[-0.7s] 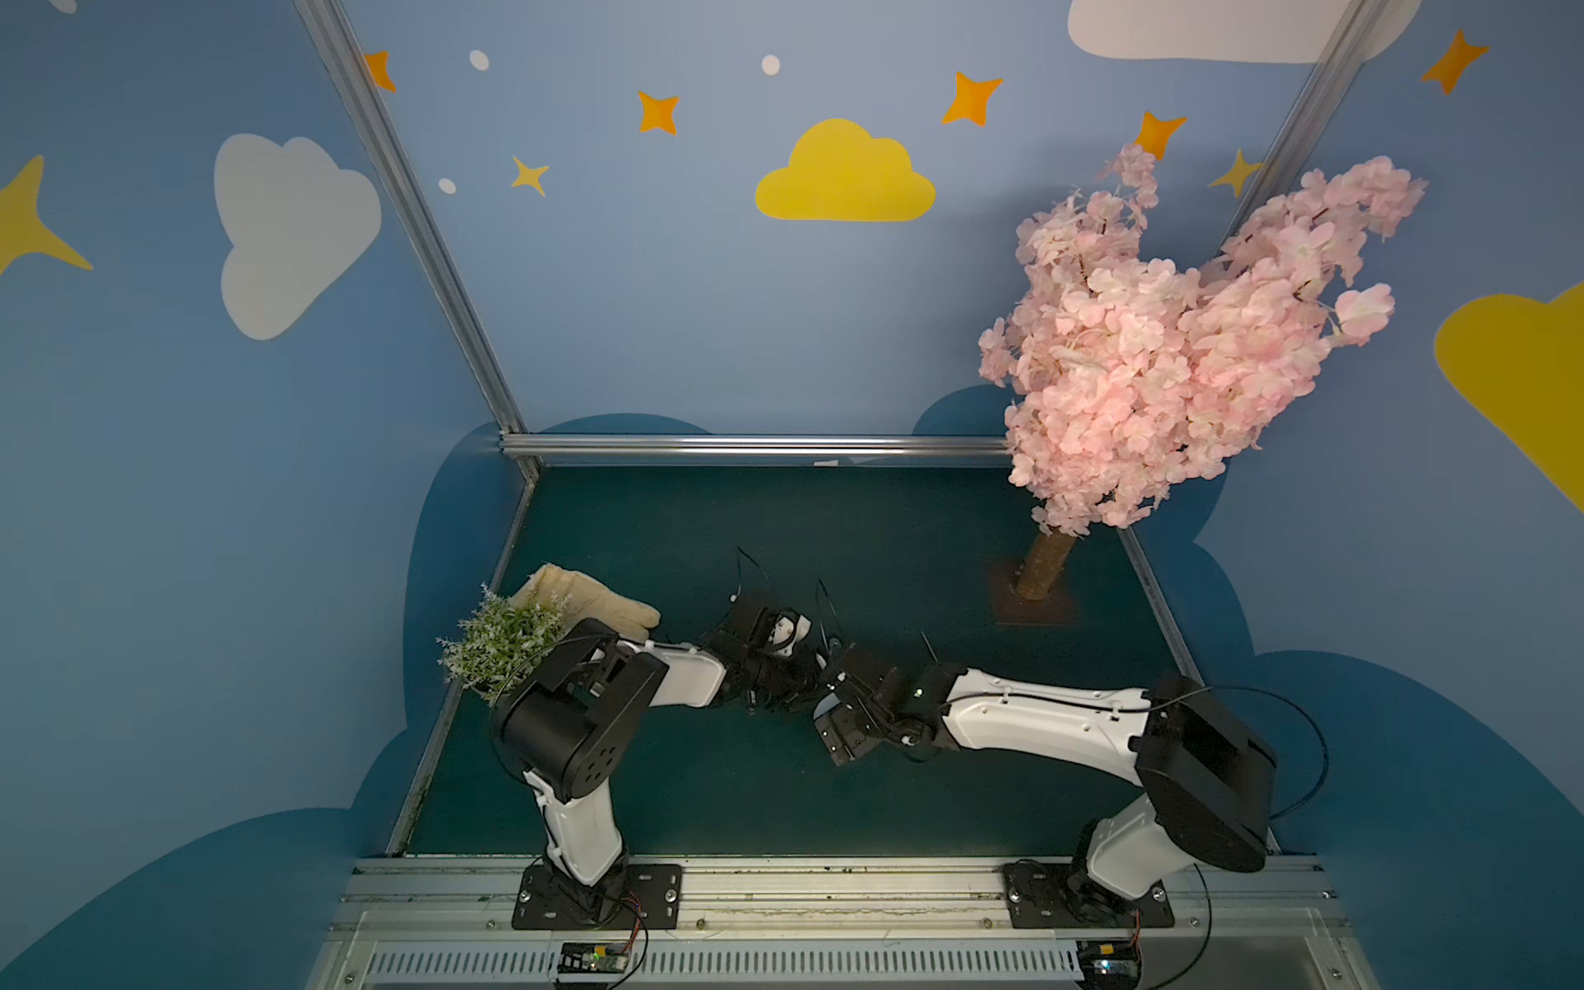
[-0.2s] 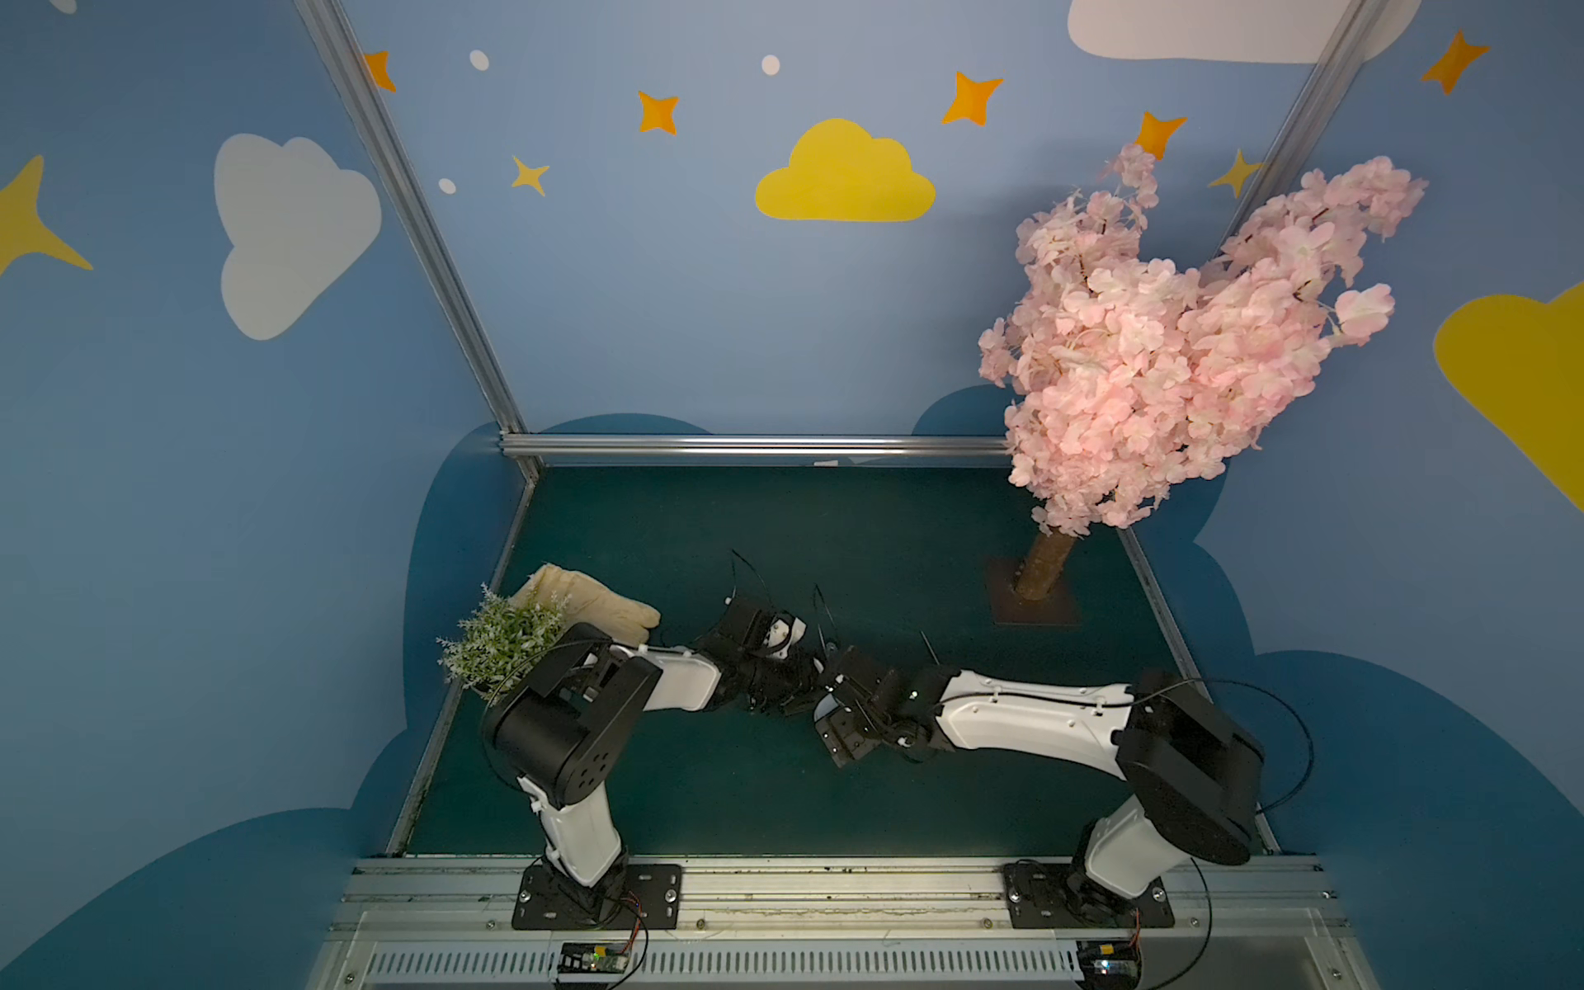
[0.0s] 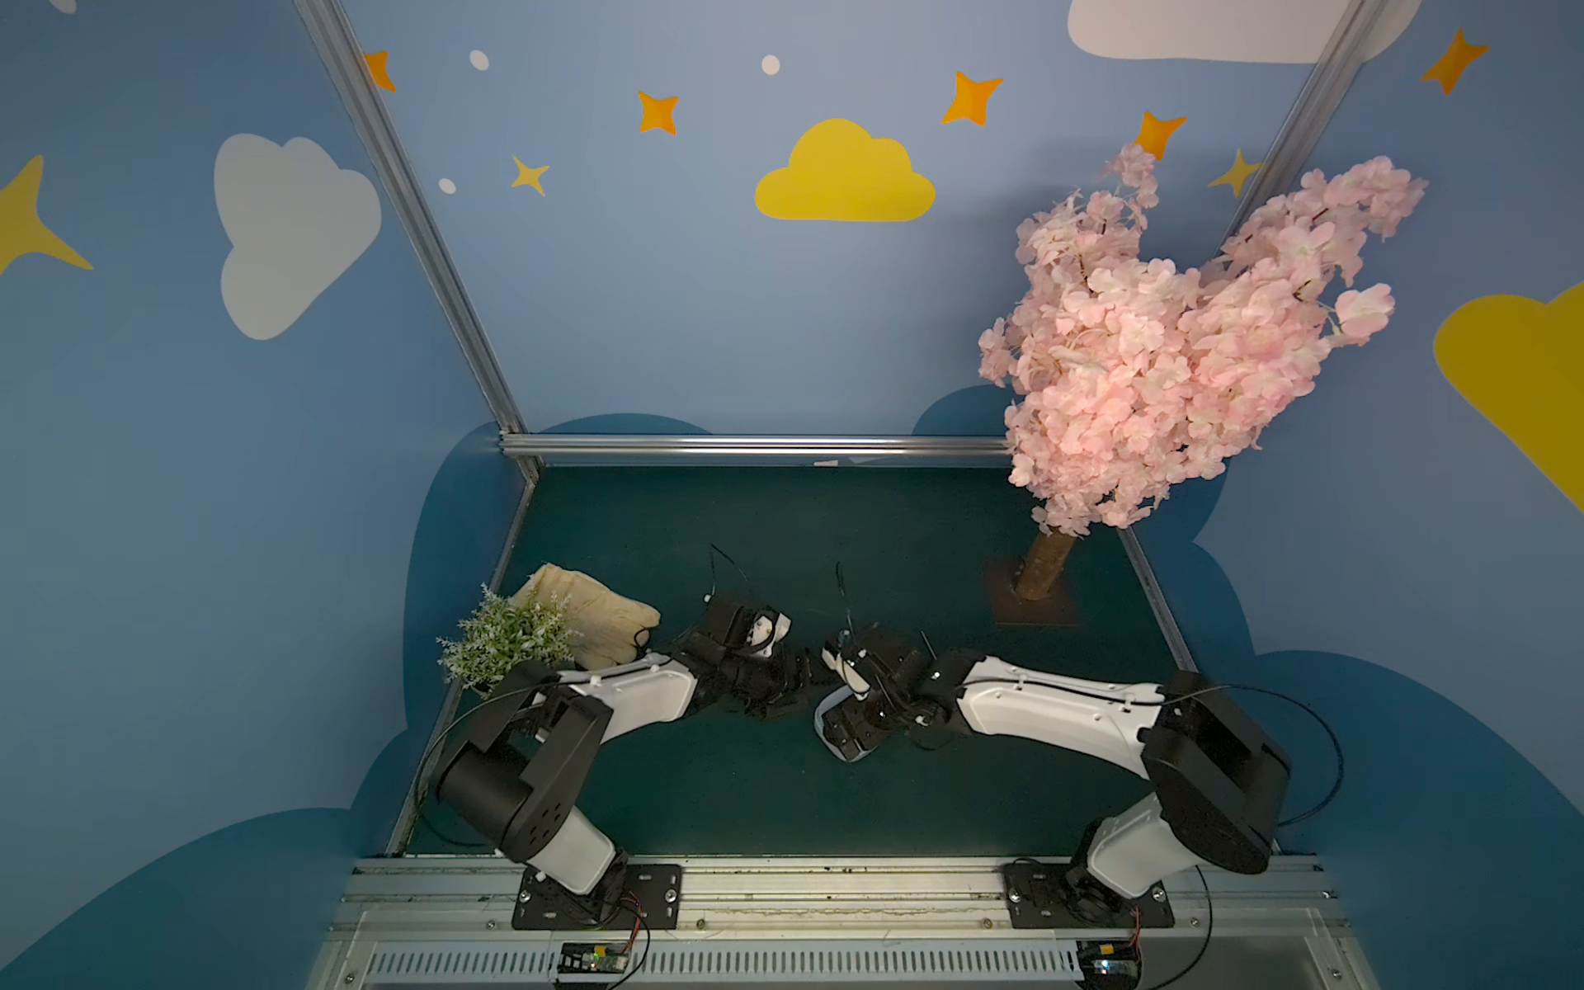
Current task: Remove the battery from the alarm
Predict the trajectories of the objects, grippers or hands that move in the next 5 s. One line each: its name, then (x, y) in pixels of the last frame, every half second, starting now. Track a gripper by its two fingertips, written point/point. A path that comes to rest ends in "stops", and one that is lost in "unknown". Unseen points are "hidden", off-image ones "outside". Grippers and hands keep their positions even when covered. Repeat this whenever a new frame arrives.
left gripper: (799, 705)/(817, 678) (799, 716)/(826, 683) (799, 723)/(835, 689) (798, 724)/(839, 691) (789, 727)/(827, 691) (780, 733)/(812, 691) (767, 734)/(795, 683) (734, 725)/(771, 666) (740, 705)/(759, 672) (747, 695)/(755, 675) (747, 694)/(754, 676)
right gripper: (849, 752)/(829, 718) (863, 740)/(826, 718) (867, 734)/(824, 716) (869, 749)/(830, 733) (871, 788)/(834, 757) (855, 786)/(822, 748) (850, 768)/(821, 729) (872, 730)/(842, 707) (866, 714)/(831, 704) (860, 708)/(825, 703) (849, 705)/(815, 700)

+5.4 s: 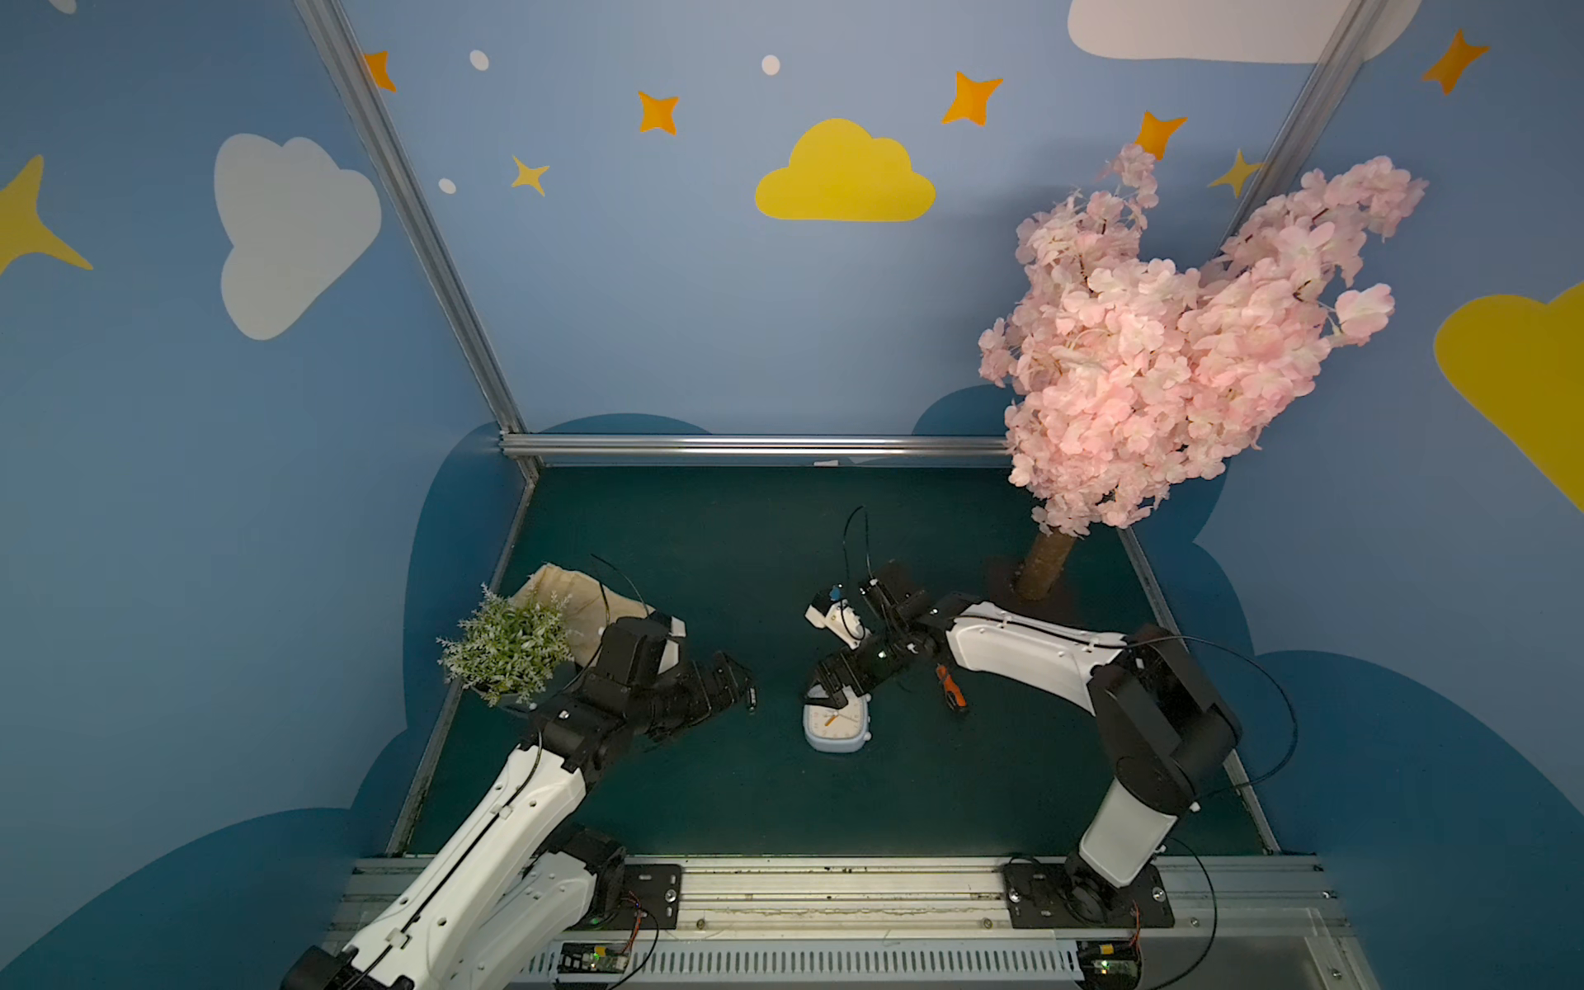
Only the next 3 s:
light blue alarm clock: (837, 718) (836, 720) (830, 747) stops
left gripper: (747, 693)/(752, 676) (750, 701)/(757, 681) (750, 703)/(755, 683) (728, 685)/(733, 653) (696, 688)/(697, 655) (675, 680)/(675, 652) (675, 658)/(677, 631)
right gripper: (839, 703)/(807, 698) (850, 710)/(818, 704) (870, 776)/(838, 763) (940, 722)/(917, 691) (1006, 690)/(996, 659) (1022, 671)/(1017, 642) (1004, 645)/(1001, 618)

